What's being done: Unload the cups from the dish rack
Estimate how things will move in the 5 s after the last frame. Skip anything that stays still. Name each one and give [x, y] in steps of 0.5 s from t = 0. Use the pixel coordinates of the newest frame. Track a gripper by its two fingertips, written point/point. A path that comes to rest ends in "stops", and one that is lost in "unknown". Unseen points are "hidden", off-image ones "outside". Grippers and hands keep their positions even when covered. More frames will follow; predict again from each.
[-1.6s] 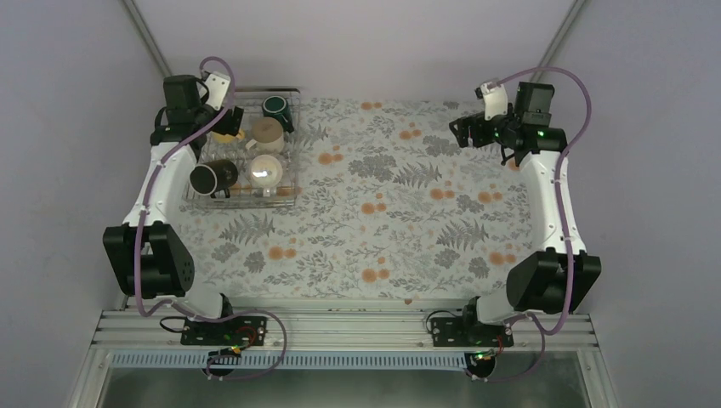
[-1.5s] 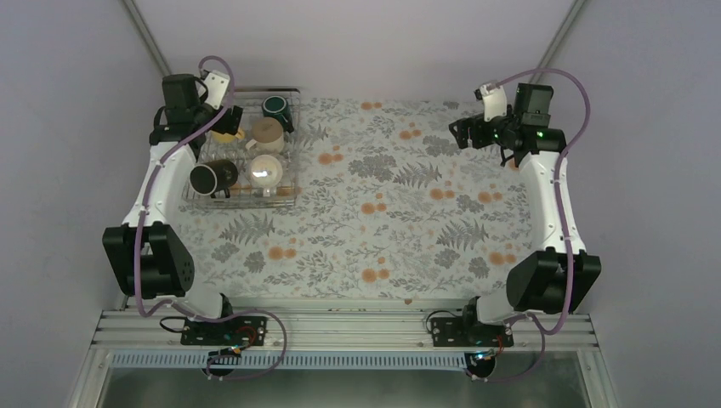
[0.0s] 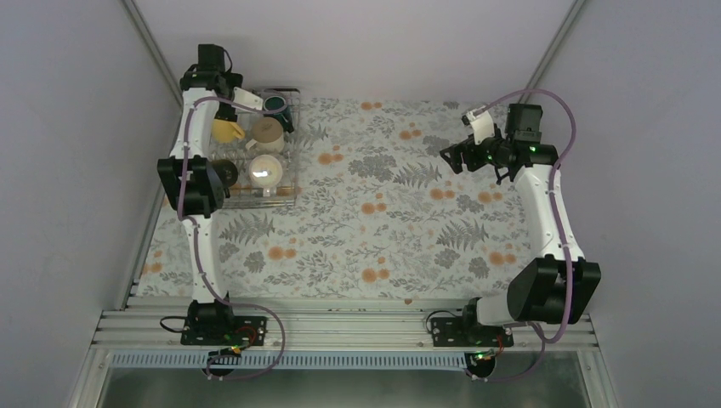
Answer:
robot's left gripper: [237, 87]/[233, 115] [240, 101]/[233, 124] [242, 117]/[238, 127] [240, 118]/[236, 127] [236, 128]/[235, 132] [236, 127]/[233, 134] [237, 121]/[232, 130] [243, 117]/[238, 127] [230, 119]/[226, 126] [236, 126]/[232, 133] [238, 131]/[236, 134]
robot's right gripper: [442, 153]/[471, 138] [440, 158]/[467, 142] [437, 164]/[463, 149] [436, 165]/[462, 150] [436, 166]/[462, 151] [436, 166]/[463, 151] [435, 171]/[461, 156] [434, 175]/[460, 160] stops

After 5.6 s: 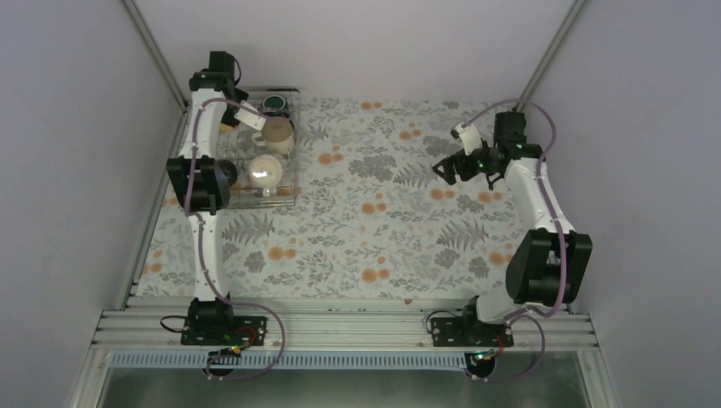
yellow mug: [224, 123] hidden [350, 98] [375, 90] [394, 105] [401, 111] [412, 108] [446, 114] [481, 130] [493, 145] [496, 148]
robot's left gripper: [240, 114]/[238, 118] [275, 75]/[275, 79] [356, 85]/[356, 90] [383, 74]/[384, 80] [397, 89]/[398, 94] [407, 98]/[407, 104] [404, 90]/[402, 126] [353, 64]/[360, 106] [249, 42]/[272, 77] [225, 81]/[247, 112] [223, 96]/[243, 127]
robot's right gripper: [434, 169]/[459, 154] [435, 148]/[461, 131] [414, 143]/[429, 124] [404, 136]/[411, 116] [400, 130]/[407, 110] [394, 127]/[396, 119] [400, 125]/[402, 123] [444, 125]/[447, 123] [484, 139]/[487, 137] [486, 153]/[489, 152] [491, 157]/[495, 156]

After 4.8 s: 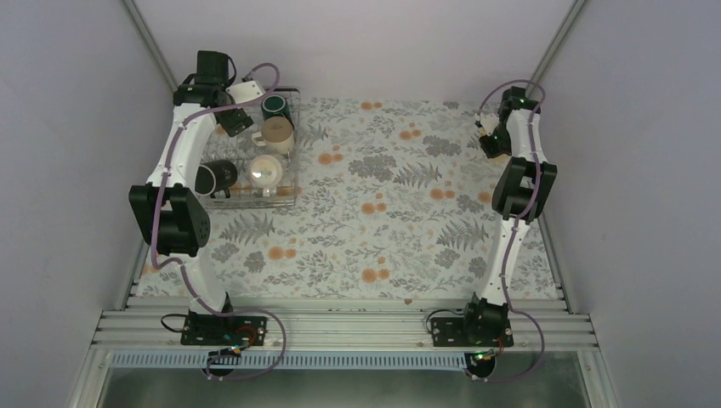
white floral mug with orange interior: [265, 174] [265, 174] [265, 174] [265, 174] [265, 174] [265, 174] [265, 174] [265, 174] [265, 174] [265, 171] [265, 148]
robot's left gripper: [222, 92]/[242, 123] [224, 102]/[243, 134] [222, 102]/[242, 133] [227, 106]/[246, 138] [252, 146]/[268, 178] [257, 153]/[277, 182] [257, 158]/[279, 184] [255, 159]/[279, 184] [255, 159]/[278, 183] [253, 155]/[276, 179] [249, 127]/[275, 152]
robot's right gripper: [492, 157]/[495, 155] [488, 155]/[500, 150] [492, 142]/[517, 132] [449, 154]/[475, 139] [423, 170]/[447, 153] [422, 178]/[447, 161] [421, 182]/[446, 165] [420, 183]/[445, 167] [419, 183]/[444, 167] [413, 177]/[438, 160] [402, 167]/[424, 150]

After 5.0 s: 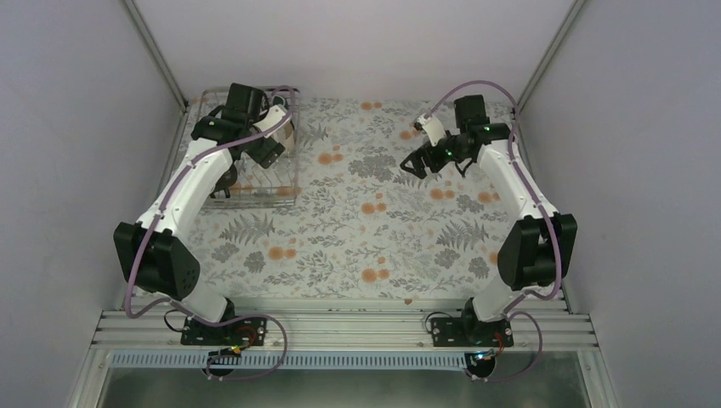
white floral mug with orange interior: [265, 147] [285, 125] [334, 108] [355, 118] [362, 114] [381, 114] [398, 116] [404, 120] [401, 107] [414, 110] [431, 116]
robot's left gripper: [250, 126]/[275, 151] [265, 111]/[290, 138] [312, 95]/[332, 123] [332, 100]/[350, 127] [339, 98]/[357, 125] [369, 99]/[384, 126] [380, 105]/[391, 133] [389, 110]/[395, 140] [378, 91]/[390, 128] [344, 88]/[359, 126] [303, 92]/[320, 126]
robot's right gripper: [401, 167]/[422, 149] [379, 147]/[386, 130] [376, 141]/[374, 129] [381, 132]/[379, 120] [396, 128]/[391, 116] [398, 124]/[393, 113] [402, 117]/[400, 115] [405, 121]/[405, 120] [403, 111]/[403, 109] [396, 113]/[397, 111] [429, 120]/[430, 118]

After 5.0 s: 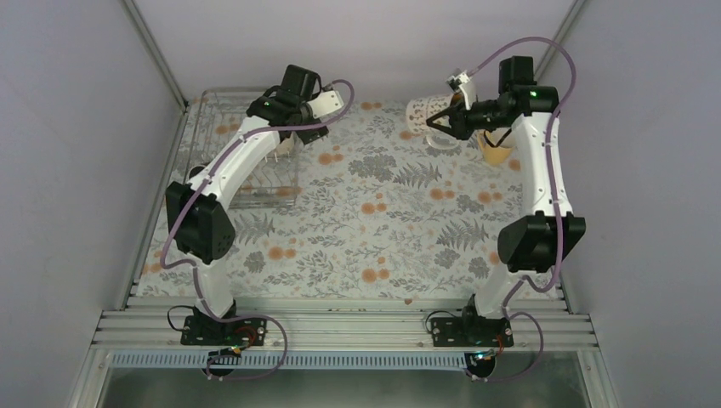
white floral mug with orange interior: [433, 116] [463, 144] [490, 165] [511, 172] stops
robot's left gripper: [301, 93]/[318, 127] [262, 96]/[278, 130] [210, 100]/[232, 133] [189, 111]/[213, 142] [181, 111]/[208, 142] [177, 113]/[204, 144] [184, 131]/[209, 160] [198, 165]/[226, 187] [194, 163]/[224, 180] [192, 174]/[221, 187] [194, 176]/[221, 188]
robot's right gripper: [430, 121]/[431, 120] [446, 153]/[448, 152] [475, 174]/[477, 173] [501, 186]/[503, 185] [495, 186]/[502, 183] [498, 169]/[526, 155] [449, 170]/[473, 150] [429, 188]/[450, 168] [427, 192]/[447, 172] [424, 192]/[443, 172] [421, 192]/[440, 172]

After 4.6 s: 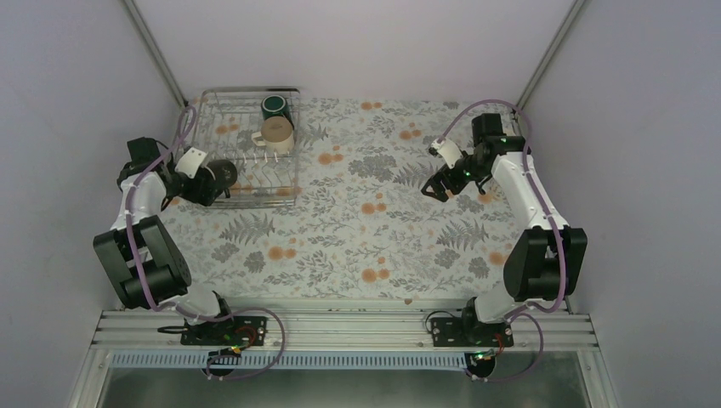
black mug: [214, 177] [214, 176] [214, 176] [238, 155] [271, 132] [307, 129] [333, 133] [343, 131] [356, 127] [367, 125] [372, 124]
robot's left gripper: [193, 177]/[222, 190] [195, 176]/[220, 188] [194, 175]/[219, 186] [193, 140]/[218, 156] [250, 126]/[268, 145] [287, 119]/[302, 140] [313, 122]/[326, 143] [327, 117]/[339, 138] [339, 119]/[350, 140] [355, 119]/[361, 142] [365, 122]/[373, 149]
robot's right gripper: [423, 192]/[442, 172] [420, 192]/[439, 172] [418, 190]/[436, 169] [405, 173]/[420, 152] [380, 147]/[377, 130] [375, 141]/[368, 131] [367, 140]/[360, 131] [364, 145]/[358, 136] [366, 143]/[362, 137] [371, 130]/[370, 129] [371, 131]/[371, 130]

